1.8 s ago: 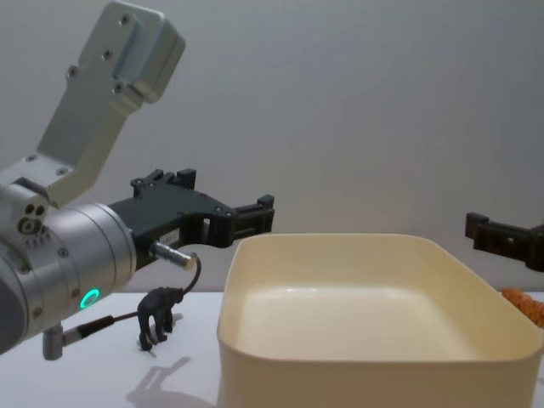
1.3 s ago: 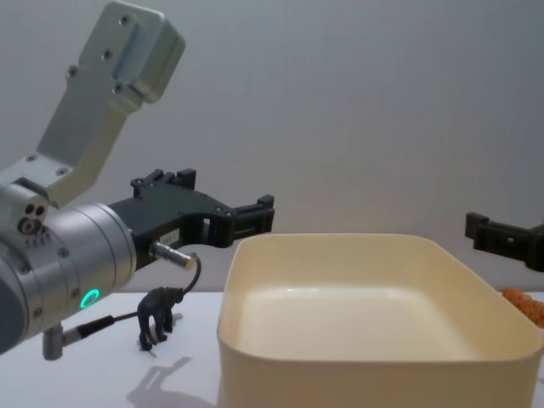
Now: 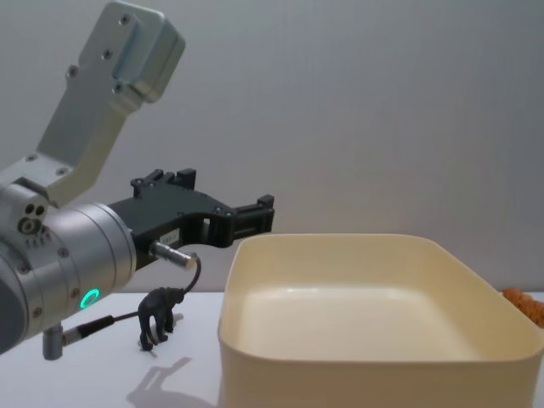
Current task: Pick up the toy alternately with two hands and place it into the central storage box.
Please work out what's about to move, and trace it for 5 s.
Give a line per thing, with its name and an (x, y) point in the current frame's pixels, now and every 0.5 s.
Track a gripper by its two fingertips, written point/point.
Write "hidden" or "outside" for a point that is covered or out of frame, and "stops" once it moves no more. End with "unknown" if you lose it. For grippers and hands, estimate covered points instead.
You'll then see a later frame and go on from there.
yellow toy animal: hidden hidden hidden hidden hidden hidden hidden (494, 212) (375, 304) (300, 358) (296, 358)

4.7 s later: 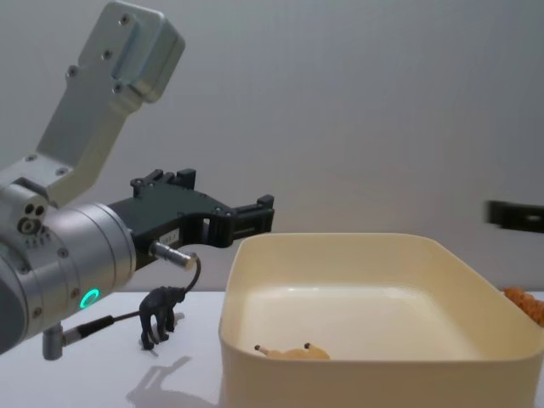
orange toy tiger: (529, 309) (529, 309) (529, 309) (529, 309) (531, 309) (533, 308) (531, 276) (525, 223) (497, 182) (382, 215) (309, 328)
right gripper: (490, 212)/(542, 212) outside outside outside outside outside outside outside (481, 195)/(494, 191) (372, 197)/(390, 194) (336, 203)/(381, 199)

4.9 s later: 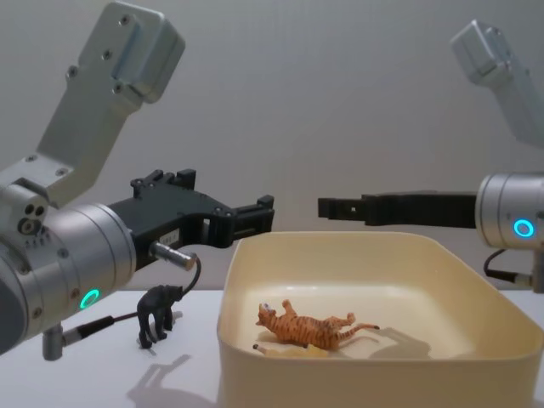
left gripper: (268, 212)/(189, 183) (268, 212)/(189, 183) (240, 221)/(162, 194) (193, 236)/(117, 213) (147, 251)/(73, 232) (130, 266)/(62, 248) (119, 280)/(59, 265) (109, 295)/(57, 281) (105, 299)/(55, 285) (107, 300)/(57, 286) (130, 303)/(82, 285)
right gripper: (322, 208)/(366, 204) (389, 182)/(442, 178) (430, 164)/(488, 162) (455, 154)/(513, 152) (480, 143)/(538, 142) (485, 141)/(542, 141) stops

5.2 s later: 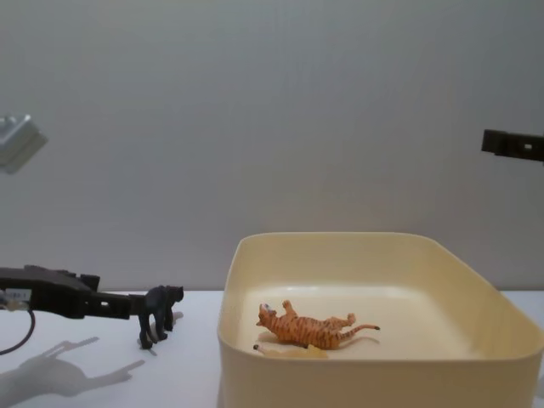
orange toy tiger: (309, 328) (309, 328) (309, 328) (309, 328) (309, 328) (309, 328) (309, 328) (309, 328) (309, 328) (312, 326) (319, 323)
black toy panther: (158, 314) (158, 314) (158, 314) (159, 314) (164, 312) (166, 297) (148, 249) (170, 214) (219, 186) (245, 211) (256, 271)
left gripper: (142, 305)/(94, 285) (151, 308)/(104, 291) (157, 303)/(122, 294) (180, 312)/(145, 303) (176, 313)/(156, 306) (162, 299)/(154, 296) (140, 254)/(133, 250) (163, 220)/(155, 214) (215, 194)/(204, 185) (258, 197)/(244, 180) (296, 220)/(278, 191)

